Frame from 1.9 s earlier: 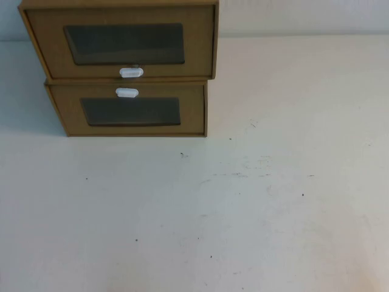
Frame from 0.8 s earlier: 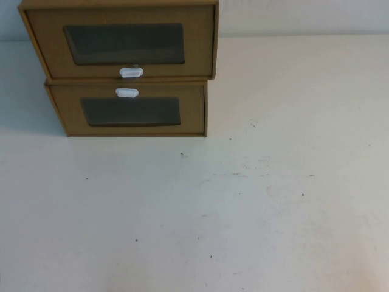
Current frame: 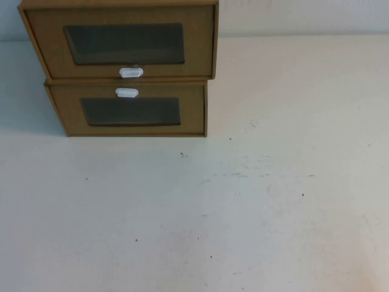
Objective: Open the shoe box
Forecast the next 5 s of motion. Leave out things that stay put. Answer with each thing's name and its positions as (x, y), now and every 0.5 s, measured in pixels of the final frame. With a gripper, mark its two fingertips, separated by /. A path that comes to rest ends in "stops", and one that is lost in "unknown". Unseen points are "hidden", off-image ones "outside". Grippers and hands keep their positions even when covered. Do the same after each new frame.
left gripper: outside (9, 213)/(15, 221) (35, 106)/(36, 118) outside outside outside outside outside outside outside outside

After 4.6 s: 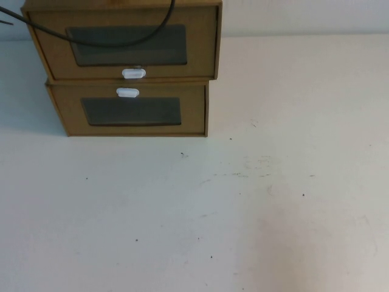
brown cardboard shoe box: (125, 41) (128, 42) (130, 43) stops
right gripper: outside outside (169, 119)/(159, 149) (160, 112)/(155, 145) (145, 93)/(143, 127) (138, 83)/(137, 114) (138, 81)/(136, 109) (138, 81)/(137, 107) (137, 76)/(136, 100) (137, 75)/(136, 94) (137, 76)/(136, 88)

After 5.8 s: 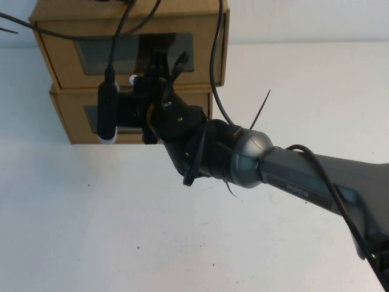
brown cardboard shoe box: (133, 45) (139, 47) (141, 57) (143, 76) (144, 94) (146, 109) stops
left gripper: (127, 3)/(132, 2) (132, 5)/(137, 3) (134, 1)/(137, 1) outside outside outside outside outside outside (2, 245)/(12, 247) (4, 246)/(13, 248)
right gripper: (138, 78)/(137, 87) (144, 86)/(143, 95) (149, 102)/(148, 111) (160, 130)/(158, 143) (172, 159)/(168, 176) (197, 166)/(194, 185) (279, 90)/(281, 100) outside outside outside outside

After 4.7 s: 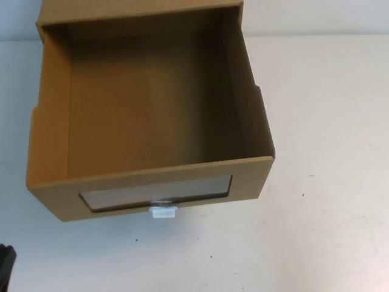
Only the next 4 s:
left gripper: (2, 245)/(12, 247) (5, 247)/(15, 249) (8, 249)/(18, 251) (10, 250)/(20, 252) (10, 250)/(20, 252) (10, 250)/(20, 252) (10, 250)/(20, 252) outside outside

